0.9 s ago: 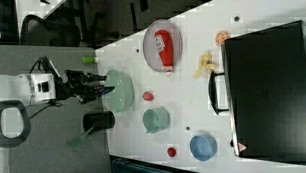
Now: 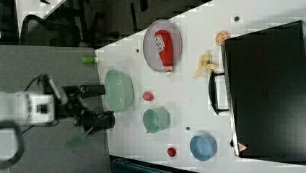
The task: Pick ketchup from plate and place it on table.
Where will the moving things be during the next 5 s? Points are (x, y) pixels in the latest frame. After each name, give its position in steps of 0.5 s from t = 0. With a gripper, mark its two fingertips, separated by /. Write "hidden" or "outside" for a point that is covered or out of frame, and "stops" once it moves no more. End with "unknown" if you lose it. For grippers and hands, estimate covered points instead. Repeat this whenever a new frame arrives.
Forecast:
red ketchup bottle: (164, 50) (164, 50) (164, 50) (164, 50) (164, 50) (164, 50) (165, 47) (157, 47) (136, 52) (125, 60) (150, 83)
black robot gripper: (106, 115)/(99, 91) (132, 97)/(122, 82) (152, 78)/(137, 72) (162, 65)/(147, 65) (170, 58)/(155, 59) (177, 52)/(162, 54) (176, 49)/(162, 50) (167, 49)/(153, 50) (148, 55)/(132, 55) (138, 64)/(120, 63) (163, 87)/(145, 86)

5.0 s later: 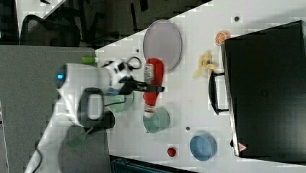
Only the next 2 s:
red ketchup bottle: (153, 85) (171, 94) (187, 103) stops
black robot gripper: (164, 89)/(147, 87) (180, 100)/(165, 97) (190, 109)/(177, 104) (141, 101)/(127, 89) (115, 97)/(101, 81)

